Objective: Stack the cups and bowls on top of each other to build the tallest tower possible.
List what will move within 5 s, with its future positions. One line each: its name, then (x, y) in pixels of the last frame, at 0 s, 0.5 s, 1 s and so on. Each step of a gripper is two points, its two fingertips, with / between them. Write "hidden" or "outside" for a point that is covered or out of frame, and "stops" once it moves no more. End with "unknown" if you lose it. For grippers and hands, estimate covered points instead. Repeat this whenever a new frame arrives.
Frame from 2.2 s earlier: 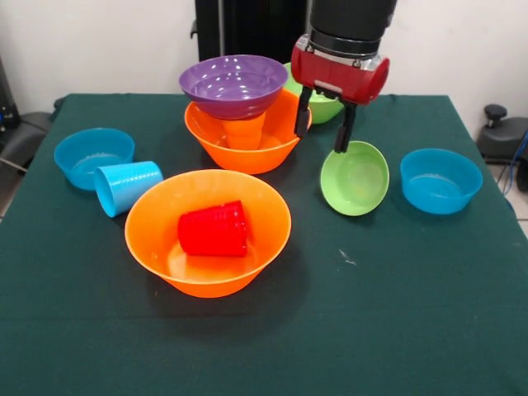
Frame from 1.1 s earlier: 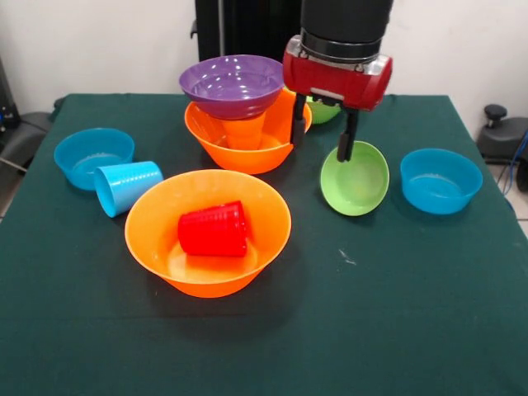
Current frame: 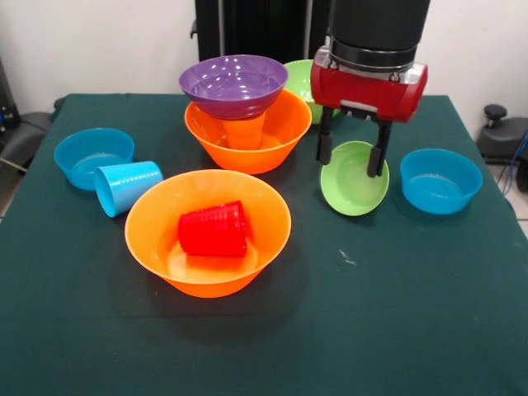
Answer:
gripper: (370, 178)/(334, 168) (363, 194)/(327, 184) (341, 195)/(306, 185) (320, 180)/(284, 169) (286, 172)/(250, 161) (250, 176)/(216, 165) (299, 205)/(261, 195) (321, 222)/(281, 213) (300, 212)/(260, 205) (292, 197)/(250, 189) (292, 198)/(250, 190)

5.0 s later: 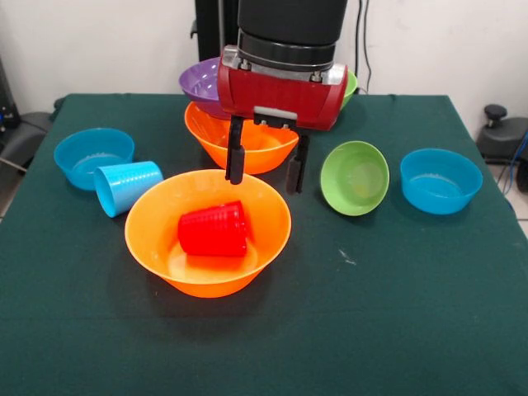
red plastic cup: (214, 230) (214, 230) (214, 230) (214, 230) (214, 230) (214, 230) (214, 230) (214, 230) (214, 230) (211, 229) (202, 228)
gripper: (292, 198)/(250, 190) (282, 212)/(241, 204) (265, 234)/(225, 226) (258, 246)/(221, 238) (255, 248)/(218, 240) (263, 236)/(227, 229) (274, 220)/(240, 215) (276, 218)/(242, 213) (265, 221)/(232, 216) (237, 227)/(206, 222) (231, 234)/(201, 229)

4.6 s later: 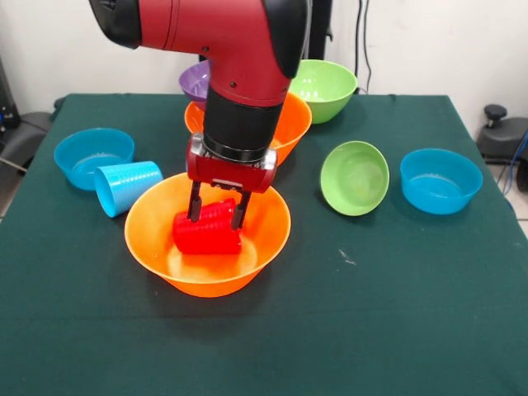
red plastic cup: (209, 229) (200, 228) (199, 227) (200, 225) (211, 223) (230, 227) (235, 227) (232, 225) (226, 226) (212, 228) (205, 232)
large orange bowl: (208, 232) (206, 229) (205, 229) (207, 227) (209, 222) (214, 220) stops
gripper: (234, 230)/(204, 225) (232, 238)/(202, 232) (230, 238)/(200, 233) (232, 231)/(202, 225) (249, 207)/(221, 202) (274, 192)/(247, 188) (252, 186)/(225, 180) (237, 194)/(211, 188) (230, 217)/(204, 212) (220, 225)/(193, 219) (215, 226)/(187, 219)

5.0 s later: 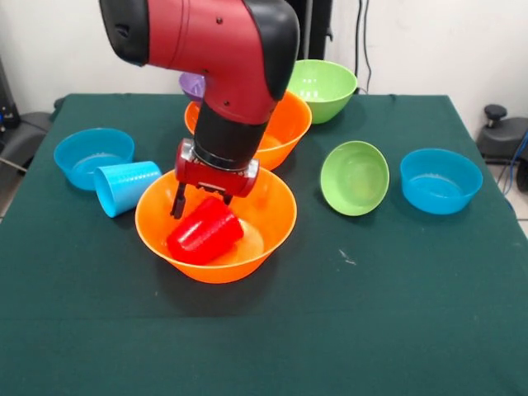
red plastic cup: (205, 232) (210, 234) (211, 233) (225, 228) (238, 217) (238, 181) (246, 142) (276, 115) (307, 89) (327, 64) (295, 51)
gripper: (215, 227)/(187, 220) (219, 224)/(189, 217) (214, 223)/(197, 219) (210, 219)/(210, 219) (220, 212)/(220, 212) (217, 177)/(217, 177) (216, 134)/(216, 134) (250, 102)/(250, 102) (282, 83)/(282, 83) (295, 55)/(295, 55) (277, 34)/(277, 34)

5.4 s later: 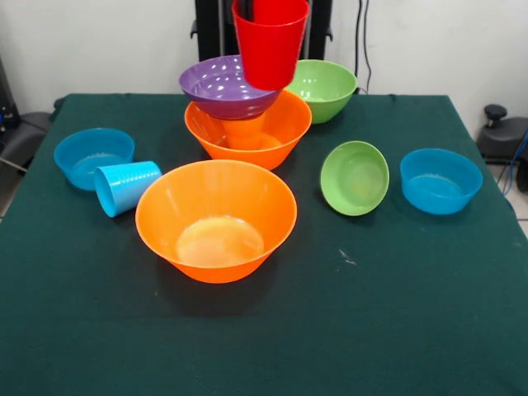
red plastic cup: (270, 40) (262, 33) (277, 23) (283, 14) (289, 7) (277, 9) (261, 20) (257, 27) (254, 29) (247, 30) (245, 36)
gripper: (252, 30)/(252, 30) (235, 24)/(235, 24) (251, 15)/(251, 15) (259, 4)/(259, 4) outside outside (238, 7)/(238, 7) (234, 17)/(234, 17) (234, 18)/(234, 18) (226, 18)/(226, 18) (220, 20)/(220, 20)

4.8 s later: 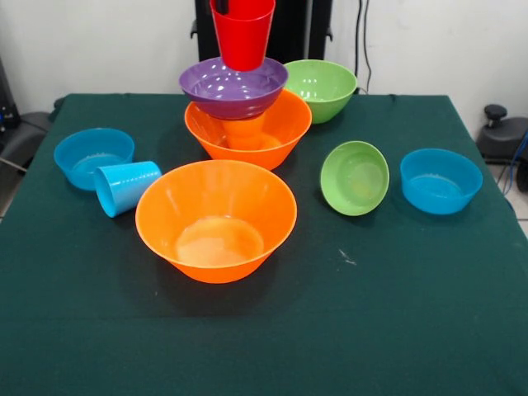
red plastic cup: (243, 30) (247, 43) (255, 55) (255, 59) (244, 54) (235, 40) (236, 33) (240, 36) (240, 45) (240, 54) (240, 56)
gripper: (221, 18)/(221, 18) (223, 31)/(223, 31) (235, 50)/(235, 50) (236, 53)/(236, 53) (223, 48)/(223, 48) (214, 32)/(214, 32) (217, 24)/(217, 24) (221, 27)/(221, 27) (220, 38)/(220, 38) (221, 48)/(221, 48) (221, 50)/(221, 50)

